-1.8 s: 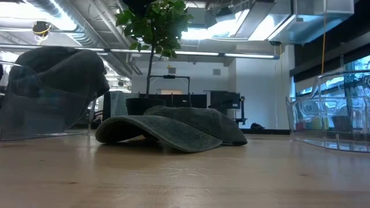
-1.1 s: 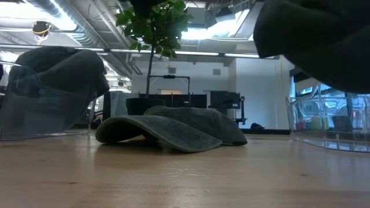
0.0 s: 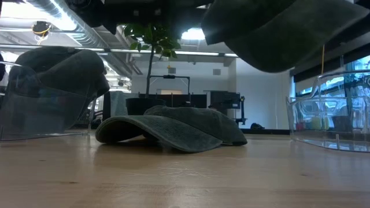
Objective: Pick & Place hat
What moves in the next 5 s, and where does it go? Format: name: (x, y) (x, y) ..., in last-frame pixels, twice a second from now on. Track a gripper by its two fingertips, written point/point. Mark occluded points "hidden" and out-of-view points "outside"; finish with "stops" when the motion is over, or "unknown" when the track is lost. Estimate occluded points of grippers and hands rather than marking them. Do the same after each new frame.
dark green baseball cap: (280, 23) (254, 28) (252, 29) (228, 47) (212, 50) (208, 48) (207, 52) (205, 60) (203, 68) (229, 48) (254, 28)
robot's left gripper: (213, 12)/outside (214, 4)/outside outside (211, 9)/(211, 9) (208, 6)/(208, 6) outside outside outside outside (183, 4)/outside (180, 14)/(176, 9)
robot's right gripper: outside outside outside outside outside outside outside/(201, 3) outside/(206, 5) (219, 16)/(217, 18) outside/(259, 1) outside

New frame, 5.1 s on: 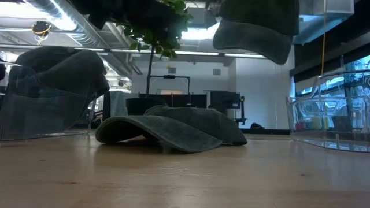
dark green baseball cap: (259, 24) (301, 49) (334, 70) (330, 73) (330, 76) (325, 86) (323, 84) (323, 86) (325, 86) stops
robot's left gripper: (179, 17)/(174, 13) (178, 20)/(174, 16) (181, 26)/(178, 22) (183, 24)/(180, 21) (184, 26)/(182, 23) (186, 22)/(184, 19) (186, 21)/(184, 18) (184, 27)/(181, 24) stops
robot's right gripper: outside outside (339, 48)/(338, 49) (327, 43)/(326, 43) (327, 47)/(325, 47) (323, 54)/(321, 54) (319, 54)/(318, 55) (318, 54)/(316, 55) (321, 54)/(320, 55) (326, 53)/(324, 54) (328, 52)/(325, 54)

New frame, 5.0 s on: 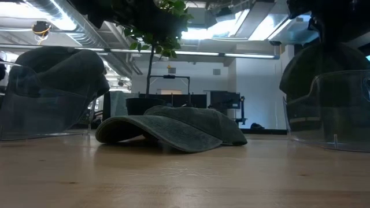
robot's left gripper: (184, 27)/(181, 24) (184, 27)/(181, 24) (184, 27)/(181, 24) (184, 27)/(181, 24) (181, 34)/(178, 30) (179, 44)/(177, 41) (184, 81)/(183, 77) (187, 75)/(184, 72) (170, 101)/(173, 99) (166, 136)/(167, 138) (167, 140)/(168, 141)
robot's right gripper: (328, 52)/(325, 54) (332, 50)/(329, 54) (344, 43)/(336, 53) (312, 17)/(308, 29) (257, 3)/(258, 19) (238, 33)/(240, 43) (236, 26)/(237, 36) stops

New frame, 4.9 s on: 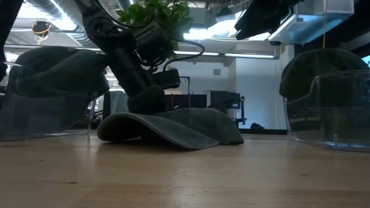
dark green baseball cap: (172, 128) (175, 128) (185, 109) (192, 98) (197, 89) (199, 86) (205, 87) (221, 67) (256, 49) (299, 37) (334, 28)
robot's left gripper: (166, 140)/(167, 142) (169, 139)/(169, 139) (181, 90)/(181, 90) (195, 58)/(195, 58) (197, 52)/(197, 52) (197, 52)/(197, 52) (191, 52)/(192, 54) (180, 45)/(182, 47) (176, 40)/(177, 37) stops
robot's right gripper: (236, 28)/(238, 37) (237, 27)/(238, 37) (231, 16)/(232, 29) (231, 21)/(231, 37) (220, 43)/(222, 57) (221, 49)/(221, 52) (218, 45)/(218, 46) (223, 27)/(223, 28) outside outside outside

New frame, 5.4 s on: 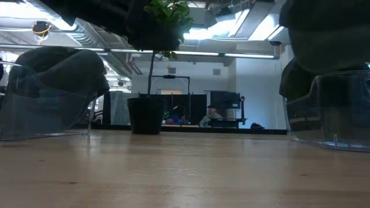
dark green baseball cap: (327, 90) (327, 92) (327, 92) (327, 92) (329, 93) (331, 94) stops
dark green baseball cap: (335, 28) (334, 64) (334, 68) (334, 73) (335, 75) (335, 76) (335, 75) (335, 76) (335, 78) (335, 80) (334, 82)
clear plastic bin: (333, 112) (333, 112) (333, 112) (333, 112) (337, 112) (341, 114) stops
robot's left gripper: (176, 47)/(178, 44) (176, 47)/(178, 45) (176, 47)/(178, 45) (176, 47)/(178, 45) (176, 48)/(178, 46) (175, 49)/(177, 48) (161, 27)/(161, 21) (112, 10)/(109, 1) (91, 20)/(87, 10) (88, 31)/(78, 21) (85, 35)/(74, 26)
robot's right gripper: outside (339, 30)/(338, 31) (343, 53)/(342, 53) (333, 25)/(332, 30) (280, 37)/(273, 45) (340, 84)/(330, 86) outside/(292, 8) outside/(320, 7) (349, 6)/(329, 20) (357, 19)/(333, 32) (356, 33)/(333, 44)

